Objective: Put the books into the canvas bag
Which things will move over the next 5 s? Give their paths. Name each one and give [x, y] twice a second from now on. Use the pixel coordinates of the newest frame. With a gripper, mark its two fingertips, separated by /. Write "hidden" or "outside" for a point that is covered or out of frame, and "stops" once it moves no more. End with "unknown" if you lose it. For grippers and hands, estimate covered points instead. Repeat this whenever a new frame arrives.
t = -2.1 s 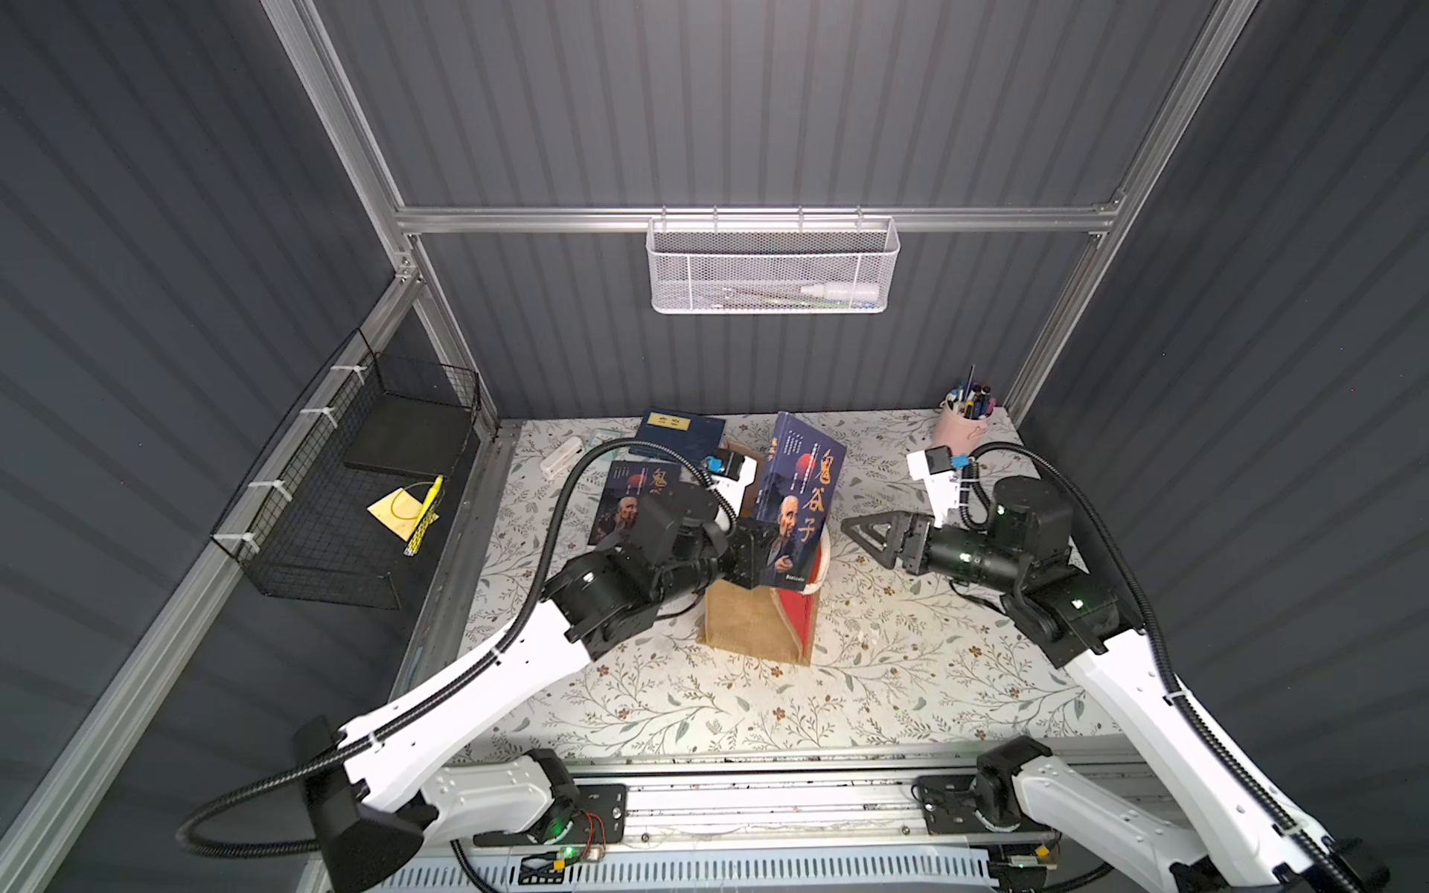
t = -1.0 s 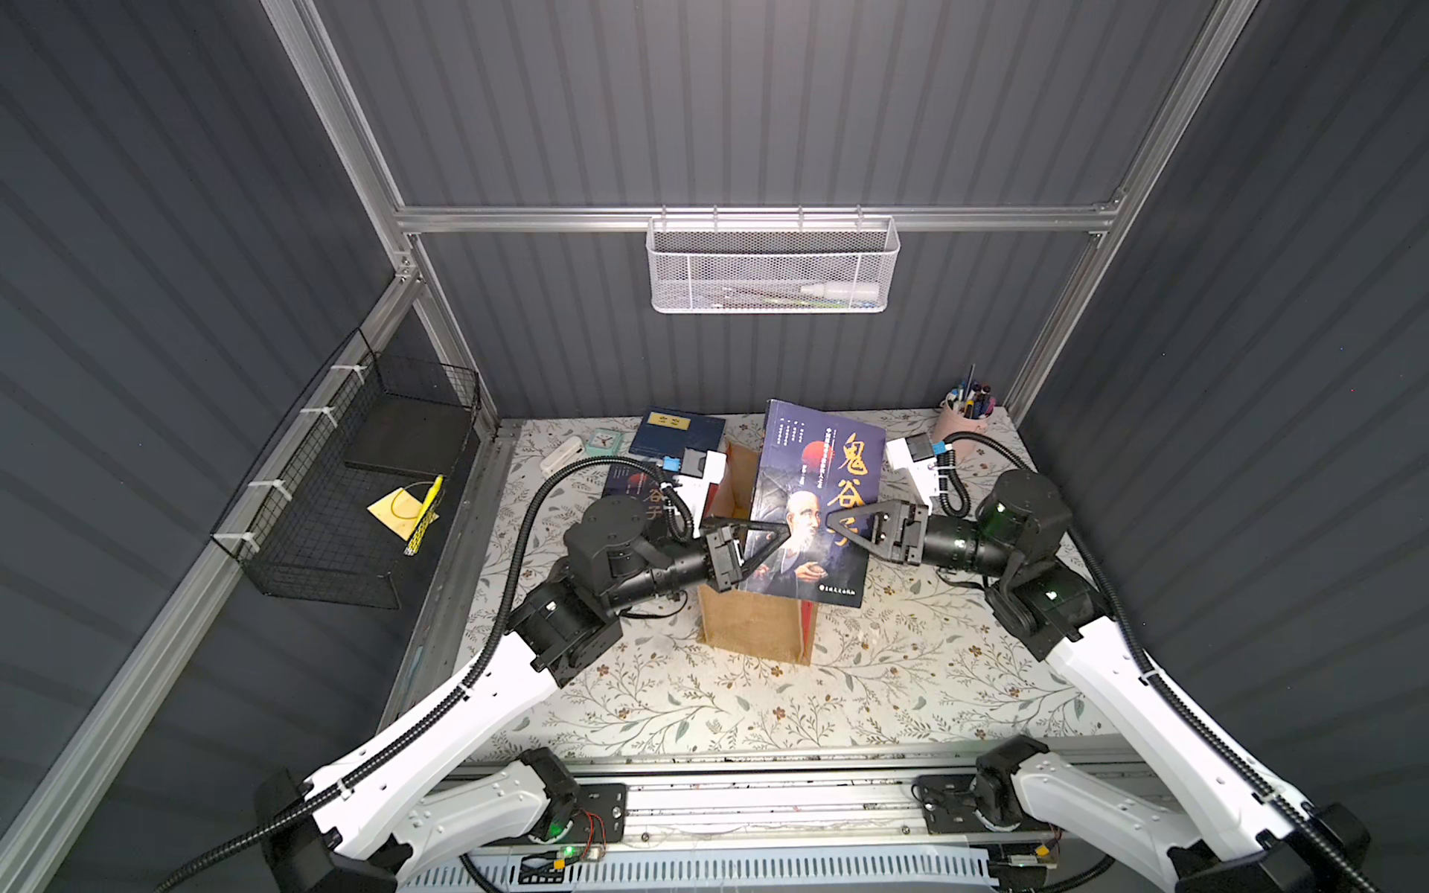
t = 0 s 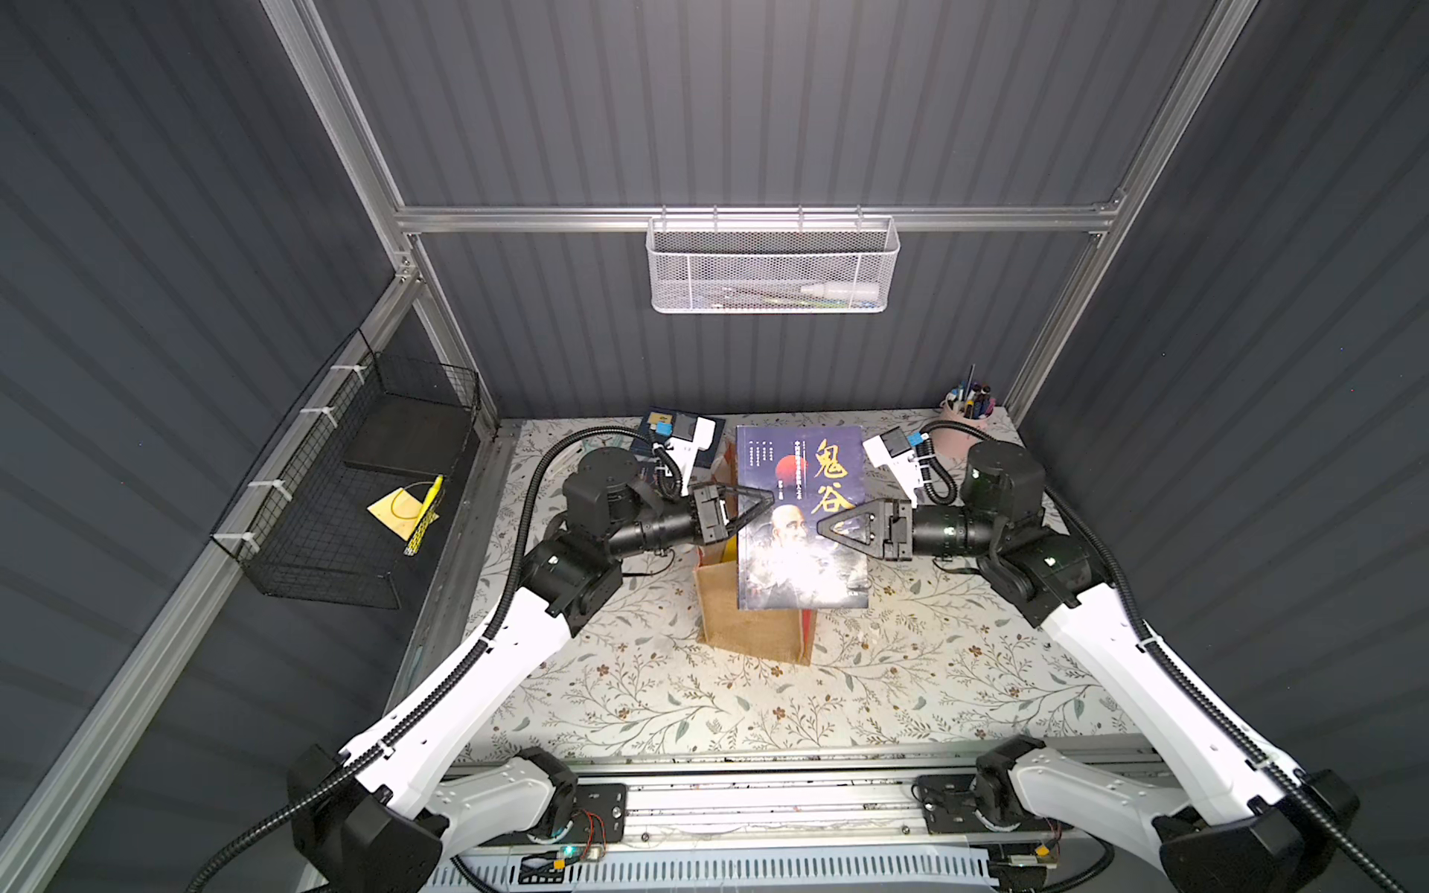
purple book with portrait cover: [802, 516] [723, 479] [694, 453] [757, 472] [782, 503] [763, 525] [761, 534] [766, 539] [770, 545] [775, 555] [804, 552]
tan canvas bag with red sides: [764, 560] [764, 560] [764, 560] [764, 560] [764, 560] [764, 560] [764, 560] [764, 560] [764, 560] [775, 559] [811, 554]
left gripper: [773, 496]/[773, 505] [705, 463]/[705, 472] [682, 439]/[680, 448] [750, 456]/[746, 463] [779, 480]/[774, 486] [768, 499]/[761, 504] [763, 506]/[756, 511] [762, 511]/[755, 517] [761, 516]/[755, 522] [777, 505]/[759, 519] [756, 494]/[744, 514]
right gripper: [817, 525]/[822, 531] [819, 506]/[823, 513] [824, 513]/[826, 524] [824, 528]/[826, 537] [828, 529]/[830, 538] [827, 529]/[829, 538] [827, 529]/[829, 538] [828, 529]/[830, 538] [828, 529]/[831, 538] [845, 527]/[847, 535] [893, 519]/[897, 528]

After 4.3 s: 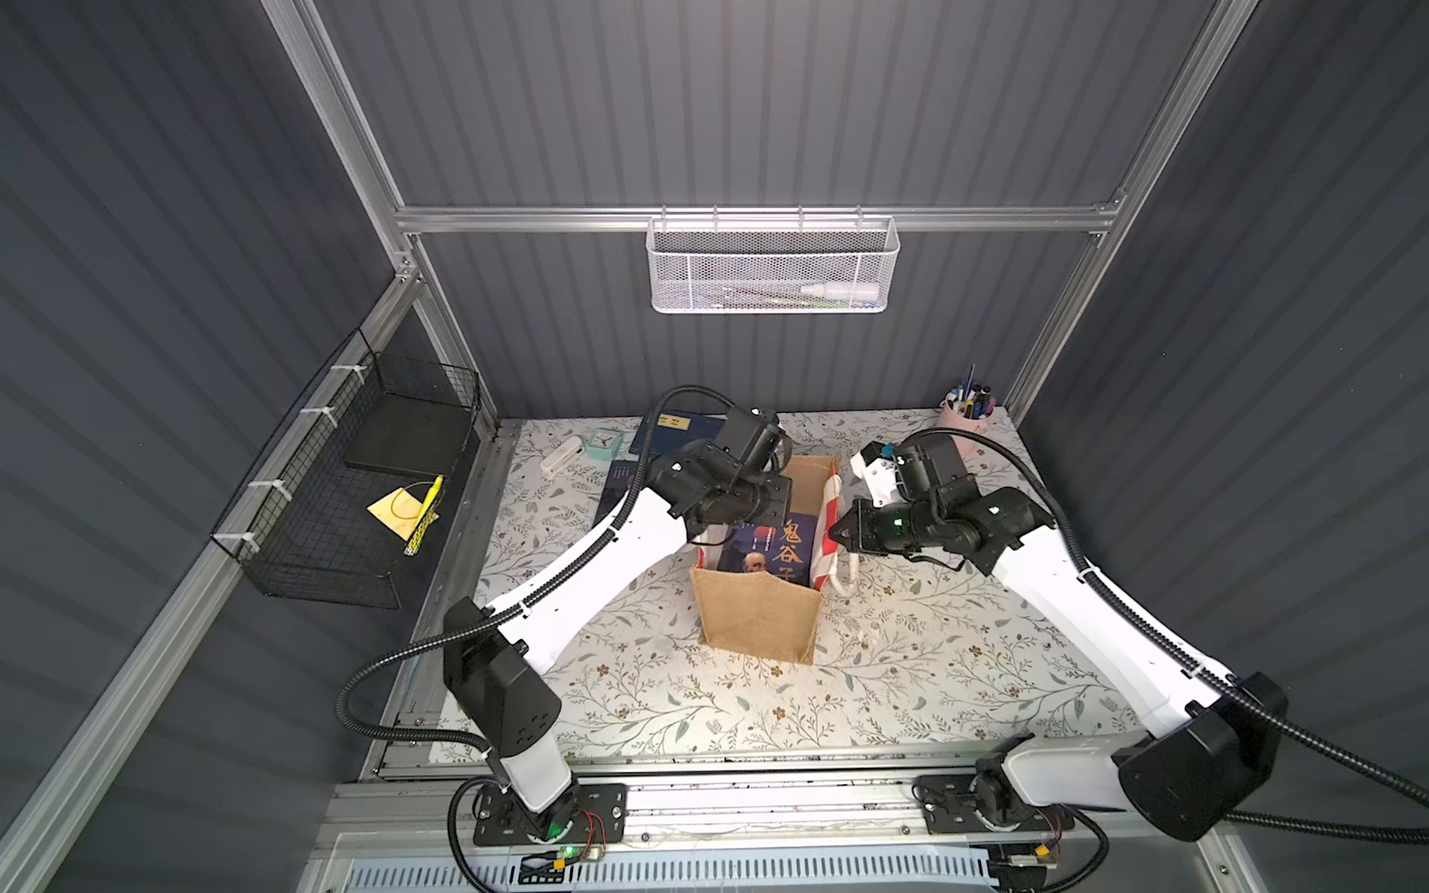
purple book with portrait cover: [766, 556] [795, 553] [823, 550] [837, 548] [843, 547] [850, 545] [852, 540] [853, 536] [854, 537] [851, 535] [845, 530]
tan canvas bag with red sides: [764, 560] [799, 556] [834, 551] [846, 550] [846, 551] [846, 551] [845, 549] [844, 547] [845, 547] [846, 542] [846, 535]
left gripper: [784, 509]/[764, 520] [763, 498]/[749, 515] [742, 486]/[735, 511] [725, 476]/[718, 500] [711, 468]/[701, 486] [696, 459]/[683, 473] [697, 449]/[683, 462] [699, 440]/[686, 453] [726, 455]/[711, 468] [708, 448]/[695, 463] [661, 427]/[653, 445]
right gripper: [828, 529]/[831, 538] [877, 521]/[880, 530] [926, 514]/[930, 523] [896, 513]/[902, 523] [825, 517]/[834, 527] [755, 520]/[766, 531] [753, 514]/[764, 524] [761, 507]/[773, 516] [761, 508]/[773, 517] [741, 487]/[748, 498] [710, 453]/[711, 468]

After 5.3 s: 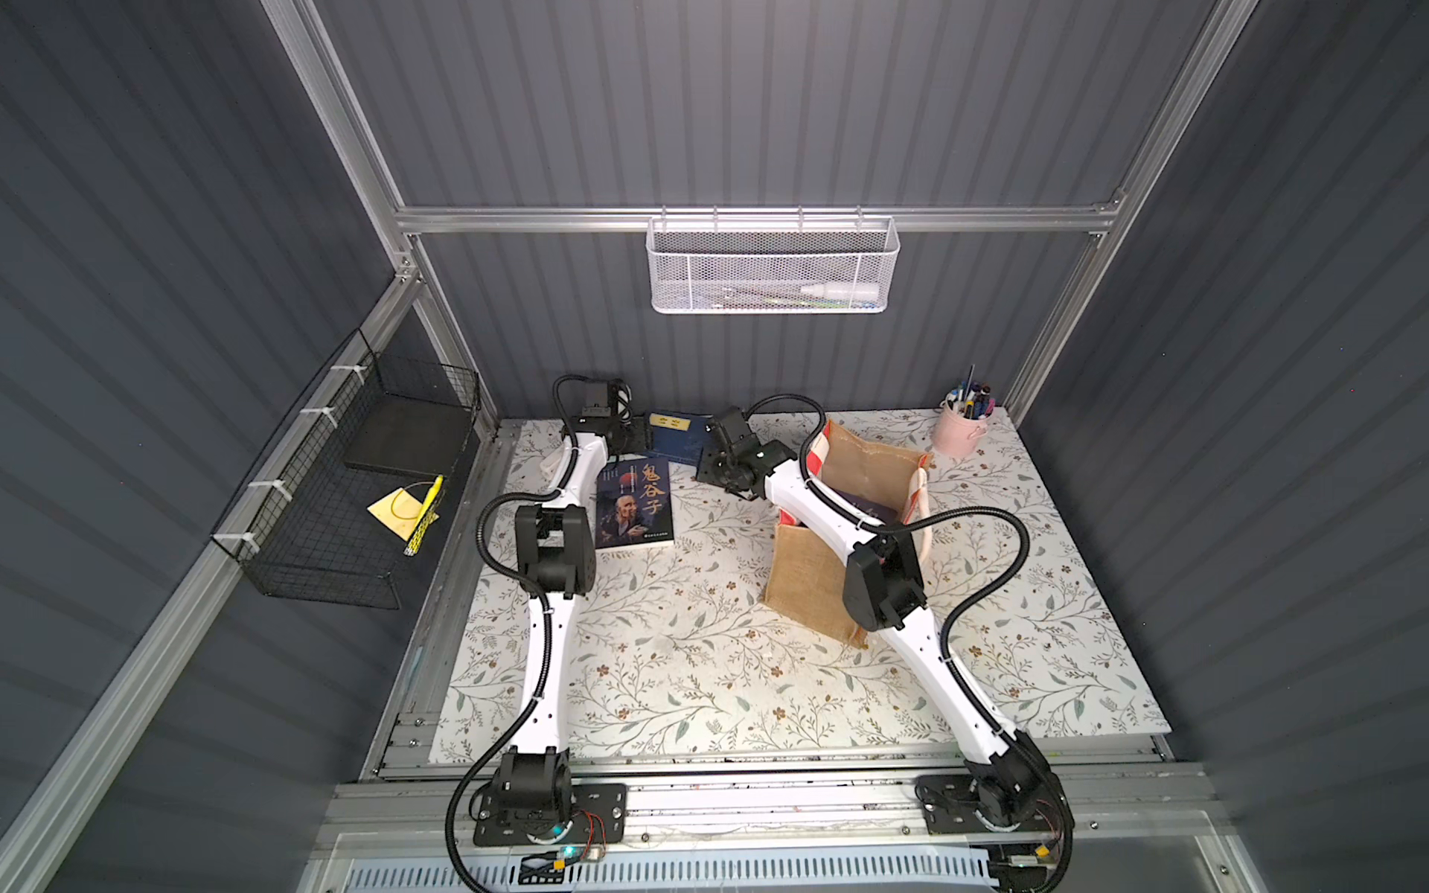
blue book with yellow label: [674, 438] [681, 438] [690, 436] [698, 434] [704, 446] [703, 495] [700, 553] [698, 576] [702, 577] stops
dark book with portrait cover: [634, 502] [634, 502] [634, 502] [634, 502] [629, 509] [618, 526] [605, 544] [597, 550] stops
tan canvas bag with red sides: [846, 534] [848, 536] [849, 540] [849, 542] [852, 542] [854, 540] [855, 537] [858, 536] [862, 534] [872, 530] [875, 529]
left gripper: [647, 431]/[641, 451] [657, 431]/[651, 450] [668, 432]/[661, 450] [673, 435]/[667, 451] [681, 448]/[675, 463] [687, 469]/[680, 487] [692, 491]/[684, 512] [682, 540]/[673, 561] [684, 576]/[669, 595] [692, 586]/[675, 604] [690, 589]/[675, 609]
right gripper: [699, 460]/[699, 476] [713, 450]/[710, 466] [724, 444]/[720, 460] [731, 444]/[727, 460] [736, 455]/[731, 471] [720, 493]/[718, 512] [698, 538]/[700, 561] [707, 565]/[708, 587] [724, 572]/[722, 590] [736, 570]/[730, 588] [739, 569]/[731, 589]

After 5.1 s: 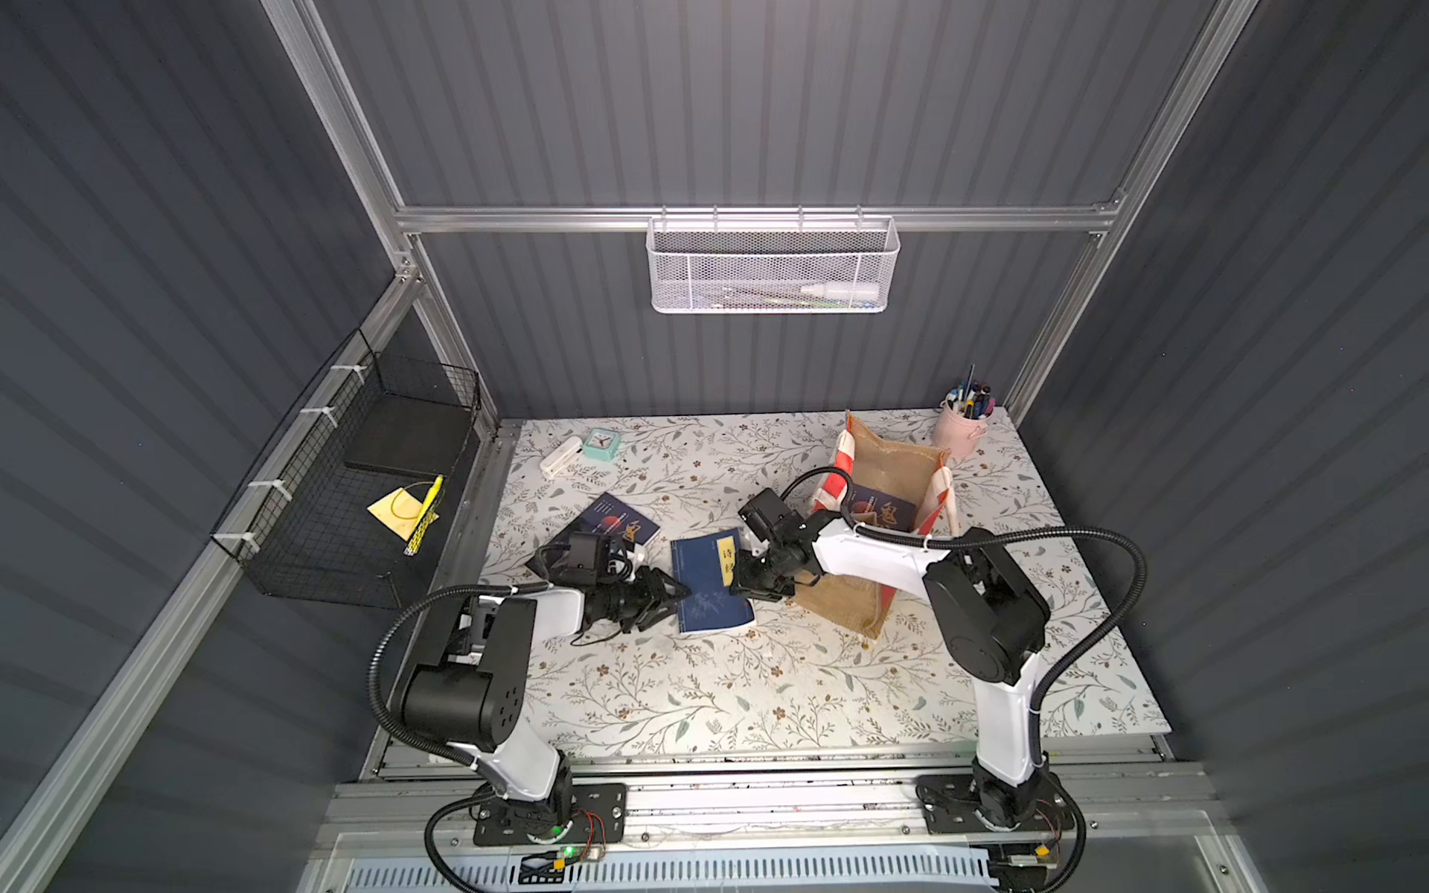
purple book with portrait cover: [873, 525] [873, 525] [871, 518] [869, 510] [853, 519] [834, 531] [815, 542] [813, 554] hidden hidden [828, 549]
blue book with yellow label: [712, 580] [701, 583] [691, 534] [681, 485] [701, 460] [729, 440] [757, 420] [840, 464] [855, 496] [855, 498] [822, 529]
tan canvas bag with red sides: [875, 529] [875, 529] [868, 530] [861, 531] [848, 536] [832, 543] [817, 549] stops
left gripper: [690, 589]/[674, 609] [697, 589]/[685, 598] [687, 546]/[678, 555] [676, 502]/[671, 511] [696, 479]/[692, 488] [723, 460]/[720, 469] [750, 442]/[748, 451] [831, 482]/[833, 491] [842, 509]/[846, 518] [842, 511]/[844, 520] [831, 532]/[825, 541]
right gripper: [739, 569]/[730, 589] [728, 580]/[723, 598] [784, 535]/[783, 550] [840, 489]/[843, 501] [849, 484]/[854, 494] [846, 489]/[852, 498] [844, 493]/[851, 502] [866, 531]/[873, 540] [873, 522]/[880, 531] stops

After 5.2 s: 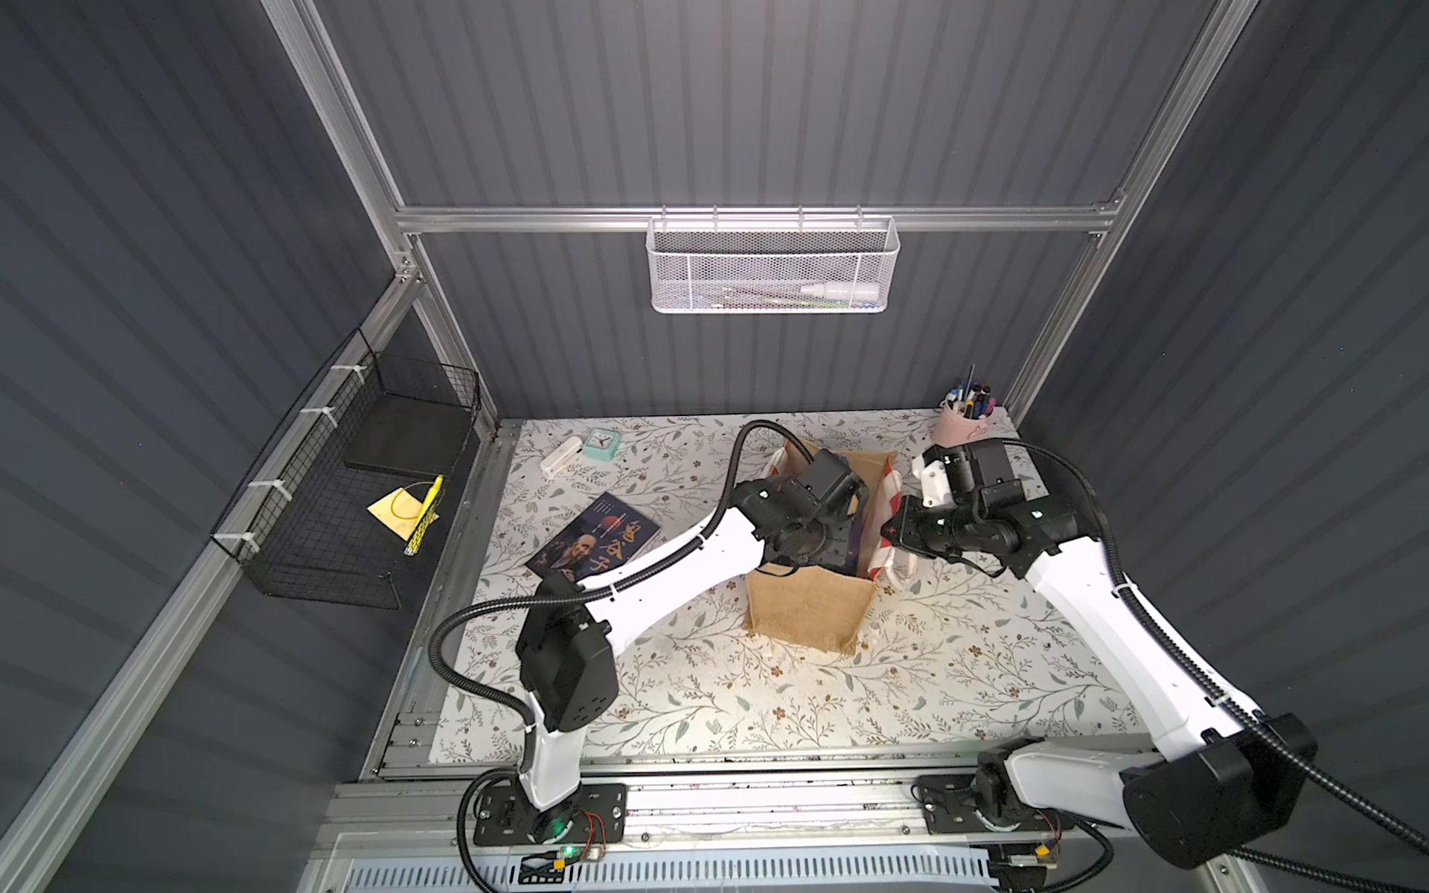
dark book with portrait cover: [592, 545] [592, 545] [592, 545] [592, 546] [593, 547] [594, 549] [609, 557] [655, 577] [684, 586] stops
tan canvas bag with red sides: [819, 551] [828, 542] [836, 533] [840, 529] stops
left gripper: [833, 536]/[822, 547] [817, 506]/[809, 522] [801, 476]/[796, 497] [754, 468]/[748, 489] [685, 473]/[677, 493] [617, 479]/[606, 497] [605, 504]/[589, 526] [634, 545]/[616, 573] [658, 568]/[640, 600] [672, 578]/[650, 609] [652, 574]/[630, 605]
right gripper: [880, 527]/[886, 536] [890, 505]/[897, 513] [900, 482]/[907, 491] [855, 493]/[862, 506] [774, 526]/[781, 545] [693, 558]/[699, 584] [677, 586]/[682, 610] [706, 584]/[708, 606] [722, 573]/[720, 595] stops

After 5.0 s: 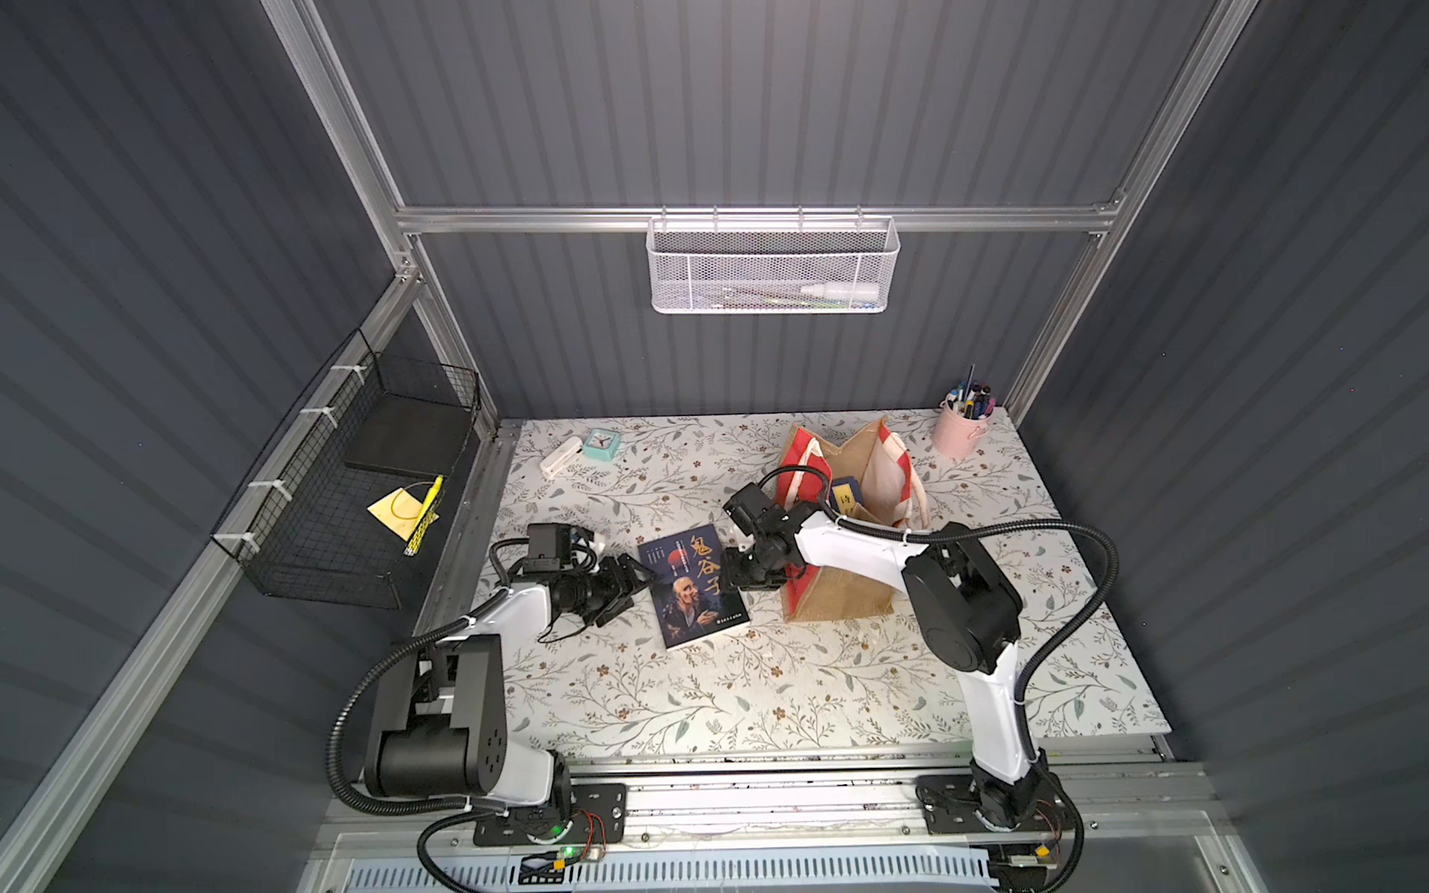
left gripper: [652, 574]/[630, 605] [652, 585]/[627, 618] [659, 587]/[641, 607] [652, 560]/[645, 578] [656, 577]/[645, 597] [662, 588]/[645, 615] [658, 583]/[642, 610] [652, 574]/[634, 608] [652, 569]/[631, 602] stops

